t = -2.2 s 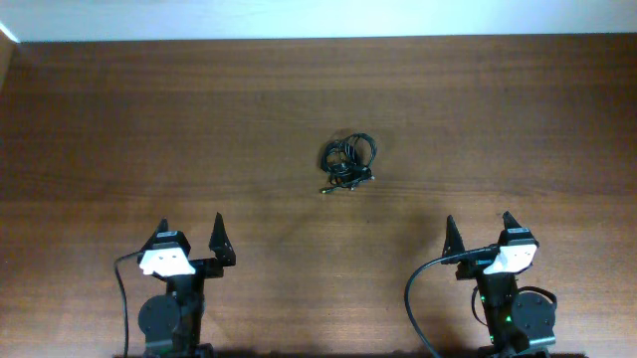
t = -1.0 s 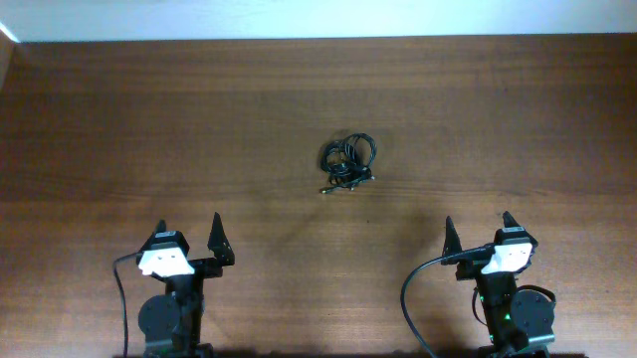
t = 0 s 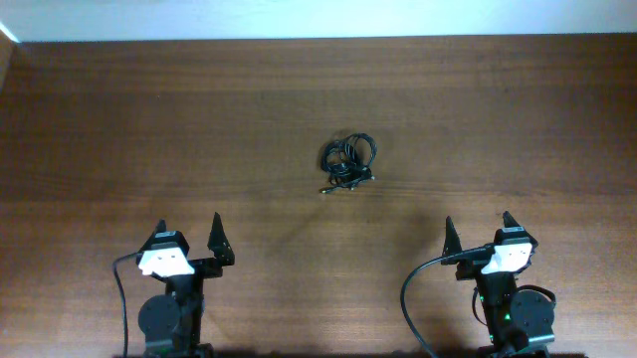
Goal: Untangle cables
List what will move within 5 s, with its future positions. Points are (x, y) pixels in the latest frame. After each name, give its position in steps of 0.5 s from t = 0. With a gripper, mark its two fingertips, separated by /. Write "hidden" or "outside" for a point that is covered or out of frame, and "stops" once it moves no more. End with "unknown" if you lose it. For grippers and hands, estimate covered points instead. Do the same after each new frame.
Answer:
tangled black cable bundle: (348, 163) (348, 163) (348, 163) (348, 163) (348, 163) (348, 163) (348, 163) (346, 164) (351, 155) (354, 157) (361, 167)
robot's left gripper: (165, 222)/(216, 215) (165, 222)/(216, 215) (172, 222)/(222, 217) (170, 165)/(223, 164) (250, 103)/(296, 110) (307, 137)/(335, 136) (320, 150)/(337, 151) (325, 157)/(326, 157) (333, 117)/(333, 117) (334, 136)/(334, 136) (338, 144)/(338, 144)
robot's right gripper: (450, 219)/(503, 214) (450, 219)/(503, 214) (439, 226)/(490, 215) (446, 216)/(502, 198) (433, 169)/(486, 156) (419, 178)/(457, 172) (419, 179)/(457, 173) (418, 176)/(457, 171) (401, 131)/(435, 125) (392, 138)/(423, 132) (379, 148)/(406, 142)

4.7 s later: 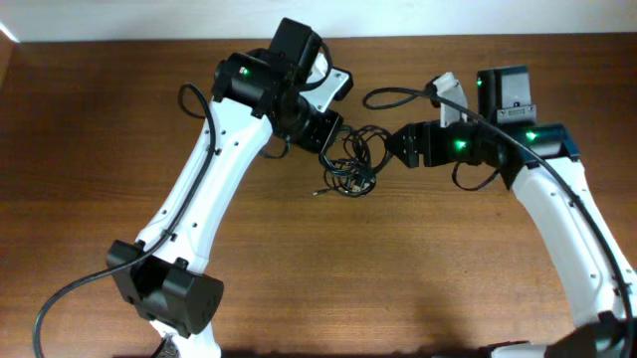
tangled black cable bundle: (354, 162) (365, 171) (369, 170) (338, 153) (333, 139) (356, 134) (365, 126) (380, 106) (369, 111) (355, 117) (327, 142)
robot's left gripper: (332, 141)/(332, 141) (342, 151)/(342, 151) (361, 158)/(361, 158) (320, 139)/(320, 139) (301, 130)/(301, 130) (330, 119)/(330, 119) (353, 123)/(353, 123) (330, 111)/(330, 111) (350, 111)/(350, 111) (331, 105)/(331, 105) (307, 157)/(330, 159)
robot's right gripper: (387, 143)/(417, 138) (379, 145)/(402, 139) (387, 142)/(393, 140) (420, 123)/(420, 123) (448, 126)/(451, 127) (388, 93)/(398, 107) (353, 82)/(358, 91) (385, 72)/(385, 72) (483, 81)/(483, 81) (440, 100)/(443, 121) (448, 157)/(480, 177)

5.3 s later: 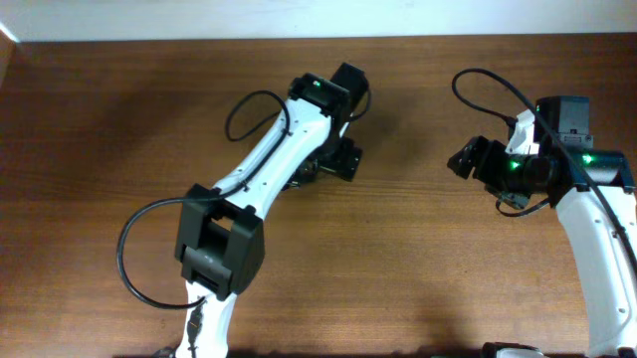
tangled black cable bundle: (301, 169) (293, 165) (293, 166) (293, 163) (291, 161) (297, 165) (316, 150) (327, 160) (349, 166) (375, 167) (401, 169)
robot's left gripper: (299, 161)/(344, 175) (254, 175)/(282, 172) (254, 161)/(277, 156) (263, 191)/(277, 187) (269, 193)/(274, 192) (269, 177)/(273, 176) (293, 146)/(293, 146) (306, 148)/(306, 148) (307, 152)/(307, 152) (246, 150)/(246, 150) (279, 147)/(305, 154)
robot's right gripper: (450, 163)/(484, 184) (441, 181)/(475, 203) (441, 183)/(477, 201) (441, 185)/(477, 202) (441, 186)/(477, 204) (441, 186)/(477, 204) (407, 135)/(439, 145) (327, 117)/(359, 125) (317, 134)/(327, 138) (403, 127)/(403, 127) (419, 137)/(419, 137)

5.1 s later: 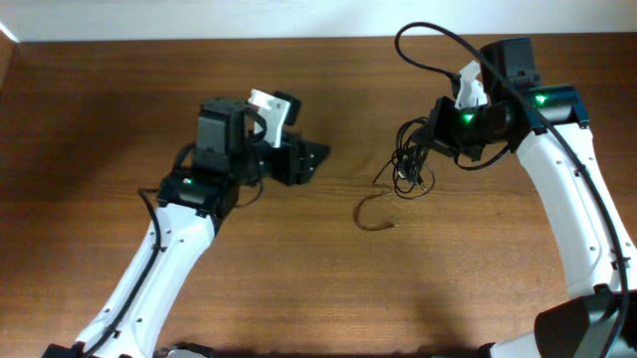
tangled black cable bundle: (406, 169) (400, 152) (401, 152) (398, 151) (396, 150) (382, 162) (350, 193) (318, 224) (305, 231) (319, 202) (332, 179)
robot's left gripper: (302, 139)/(328, 149) (362, 147)/(388, 155) (390, 148)/(413, 169) (394, 146)/(402, 150) (358, 141)/(359, 141) (330, 132)/(332, 133) (324, 145)/(325, 145) (277, 159)/(317, 170) (308, 225)/(323, 232) (312, 231)/(317, 233) (350, 168)/(350, 169)
robot's right gripper: (415, 137)/(416, 138) (406, 124)/(406, 125) (406, 124)/(406, 124) (406, 124)/(406, 124) (420, 145)/(420, 145) (461, 151)/(461, 151) (483, 153)/(506, 167) (480, 155)/(509, 171) (480, 155)/(509, 172) (479, 154)/(509, 172) (401, 130)/(425, 139)

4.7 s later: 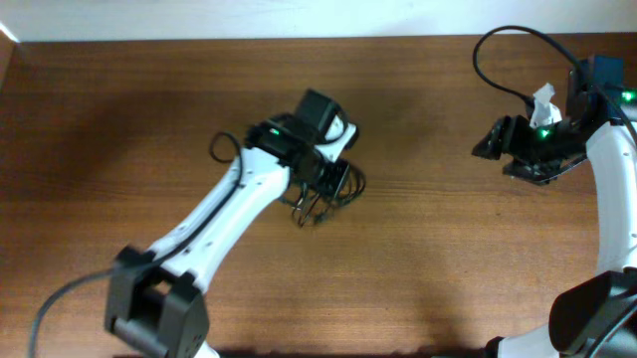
tangled black cable bundle: (324, 191) (337, 171) (337, 151) (342, 141) (348, 156) (356, 188) (362, 214) (362, 214) (372, 225) (362, 215) (362, 215)
robot's left gripper: (335, 187)/(336, 187) (349, 151)/(349, 151) (346, 121)/(346, 121) (267, 89)/(267, 89) (184, 112)/(184, 112) (232, 114)/(233, 114) (341, 186)/(355, 190) (335, 203)/(349, 206) (349, 215)/(360, 219) (344, 188)/(349, 190) (345, 194)/(362, 201)
robot's right gripper: (474, 152)/(502, 169) (363, 132)/(393, 139) (363, 140)/(367, 141) (383, 141)/(383, 141) (434, 149)/(437, 150) (413, 129)/(453, 142) (446, 131)/(488, 150) (446, 135)/(490, 154) stops

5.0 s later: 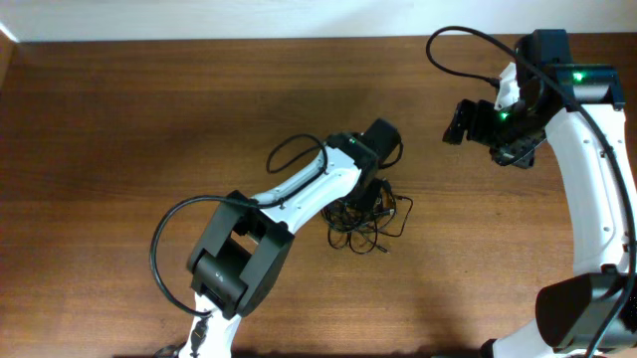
tangled black cable bundle: (362, 215) (362, 215) (360, 216) (365, 205) (383, 161) (385, 143) (368, 112) (334, 88) (324, 84) (315, 80) (306, 93)
robot's left gripper: (345, 194)/(362, 201) (343, 201)/(358, 206) (336, 205)/(354, 211) (341, 206)/(342, 206) (370, 139)/(370, 139) (380, 134)/(380, 134) (326, 76)/(326, 76) (293, 60)/(293, 60) (300, 61)/(300, 61) (321, 62)/(321, 62) (320, 63)/(320, 63)
robot's right gripper: (446, 138)/(491, 155) (446, 140)/(491, 157) (446, 140)/(491, 157) (445, 140)/(491, 157) (412, 133)/(454, 145) (389, 133)/(431, 146) (424, 132)/(465, 150) (385, 130)/(412, 144) (324, 111)/(354, 134) (321, 90)/(348, 115) (313, 123)/(323, 131)

